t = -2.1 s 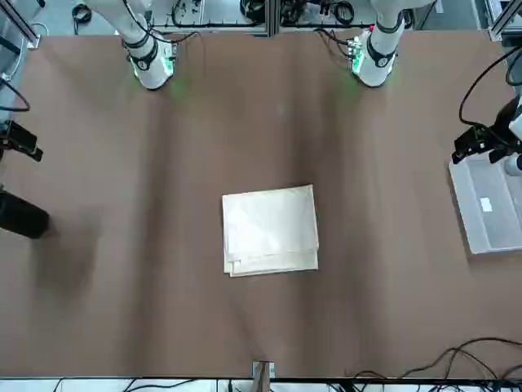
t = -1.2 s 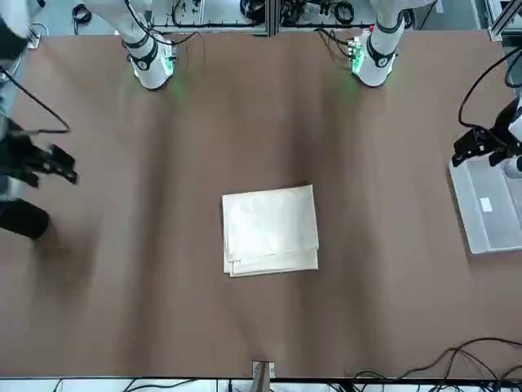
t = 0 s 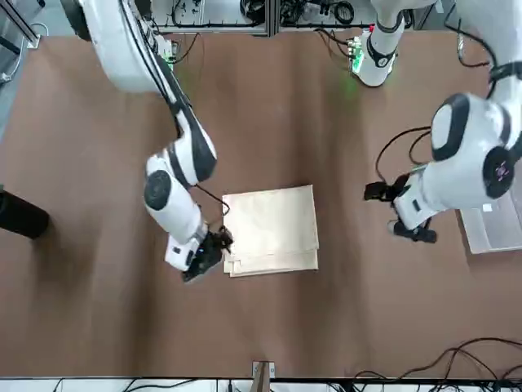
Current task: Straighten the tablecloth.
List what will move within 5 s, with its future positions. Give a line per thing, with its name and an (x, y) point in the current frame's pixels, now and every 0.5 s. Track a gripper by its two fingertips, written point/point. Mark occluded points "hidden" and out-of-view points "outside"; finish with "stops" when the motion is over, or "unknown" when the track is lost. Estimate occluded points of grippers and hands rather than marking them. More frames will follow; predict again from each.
left gripper: (231, 250)/(219, 256) (242, 266)/(230, 270) (248, 266)/(237, 272) (243, 272)/(233, 275) (243, 274)/(236, 275) (243, 275)/(237, 276) (243, 276)/(238, 278) (241, 278)/(237, 280) stops
right gripper: (365, 198)/(390, 204) (323, 226)/(342, 233) (311, 239)/(328, 245) (305, 238)/(320, 244) (300, 237)/(315, 244) (303, 240)/(312, 245) (305, 243)/(310, 246) (303, 243)/(307, 245) (303, 240)/(306, 242) (297, 229)/(300, 231) (282, 205)/(285, 208)

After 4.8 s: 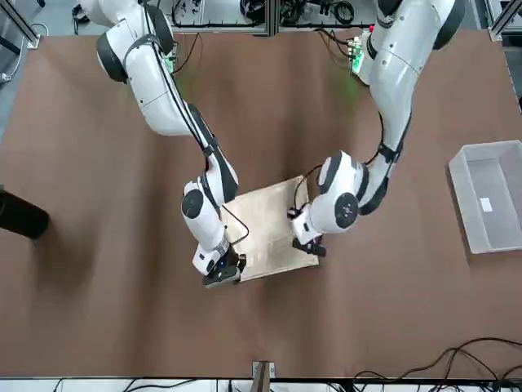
cream tablecloth: (268, 229) (265, 227) (262, 220) (259, 214) (256, 210) stops
left gripper: (241, 278)/(237, 280) (239, 280)/(235, 282) (237, 282)/(233, 283) (236, 283)/(232, 285) (233, 285)/(229, 287) (234, 285)/(228, 287) (237, 283)/(227, 286) (234, 278)/(221, 283) (212, 257)/(198, 268) (204, 242)/(191, 256) (195, 227)/(184, 245)
right gripper: (289, 217)/(292, 220) (272, 187)/(275, 189) (260, 170)/(263, 172) (249, 153)/(252, 154) (246, 147)/(250, 149) (273, 153)/(283, 155) (318, 167)/(338, 169) (366, 174)/(395, 176) (414, 160)/(450, 160) (419, 155)/(455, 155) (423, 149)/(460, 151)

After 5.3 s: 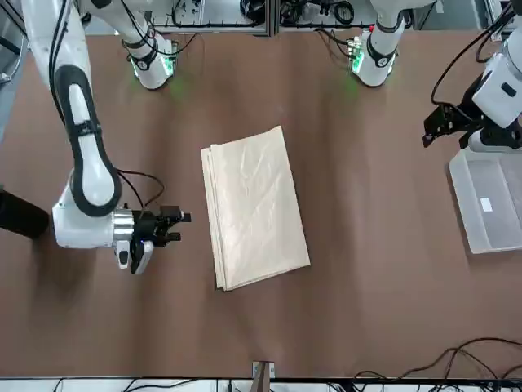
cream tablecloth: (255, 209) (255, 209) (255, 209) (255, 209) (255, 209) (255, 209) (256, 209) (256, 208) (248, 215) (230, 224) (209, 230)
left gripper: (190, 218)/(180, 238) (199, 218)/(191, 238) (209, 217)/(202, 236) (215, 216)/(209, 236) (216, 217)/(210, 237) (222, 220)/(214, 238) (225, 222)/(218, 233) (228, 223)/(223, 229) (218, 232)/(214, 235) (198, 241)/(194, 244) (177, 243)/(173, 246)
right gripper: (426, 146)/(462, 148) (430, 146)/(467, 148) (435, 146)/(472, 148) (438, 146)/(475, 148) stops

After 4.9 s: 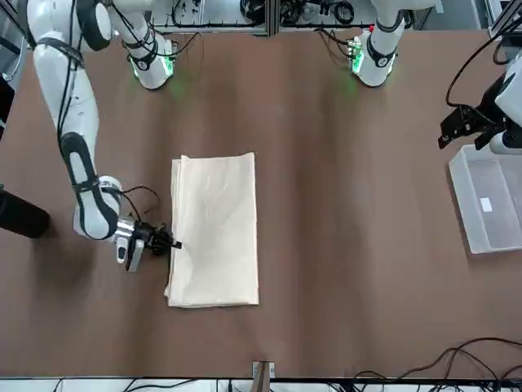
cream tablecloth: (214, 232) (196, 227) (184, 226) stops
left gripper: (181, 245)/(177, 247) (163, 241)/(160, 243) (151, 238)/(147, 244) (146, 233)/(139, 250) (139, 229)/(131, 249) (144, 229)/(136, 246) (148, 229)/(140, 243) (151, 229)/(145, 240) (153, 229)/(146, 238) stops

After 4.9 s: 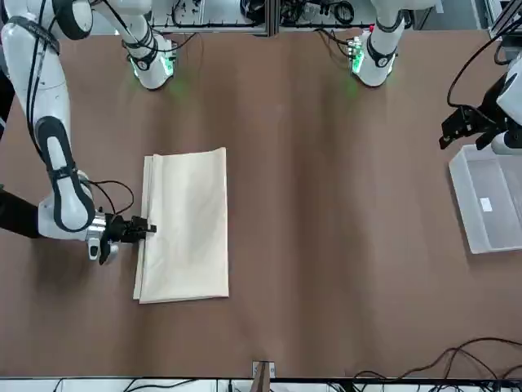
cream tablecloth: (184, 226) (184, 226) (184, 225) (184, 225) (185, 226) (195, 223) (212, 218) (218, 219) (235, 218) (244, 217) (244, 217)
left gripper: (156, 229)/(148, 236) (155, 232)/(152, 234) (157, 224)/(155, 226) (166, 218)/(165, 220) (200, 202)/(198, 205) (235, 189)/(233, 191) (271, 177)/(268, 180) (288, 179)/(286, 181) (309, 174)/(300, 181) (298, 177)/(282, 189) (262, 188)/(246, 203)

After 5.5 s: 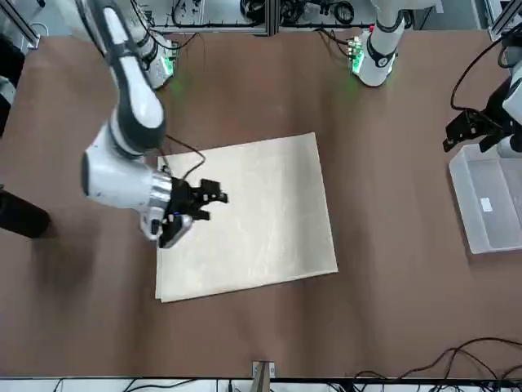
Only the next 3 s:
left gripper: (227, 199)/(210, 216) (153, 186)/(125, 196) (78, 173)/(41, 176) (50, 161)/(9, 160) (47, 147)/(8, 146) stops

